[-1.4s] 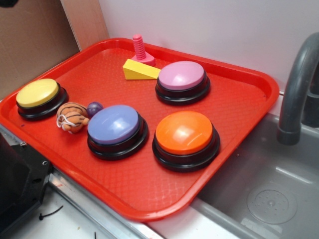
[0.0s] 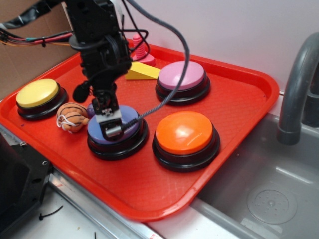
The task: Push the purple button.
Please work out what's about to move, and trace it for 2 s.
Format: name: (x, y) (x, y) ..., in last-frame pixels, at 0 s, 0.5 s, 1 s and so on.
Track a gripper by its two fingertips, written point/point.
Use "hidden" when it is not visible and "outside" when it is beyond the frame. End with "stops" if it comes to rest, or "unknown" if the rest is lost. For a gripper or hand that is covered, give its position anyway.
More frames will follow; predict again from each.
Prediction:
robot's right gripper: (111, 100)/(119, 127) (121, 108)/(129, 134) (107, 88)/(114, 110) (99, 78)/(106, 101) (91, 62)/(97, 85)

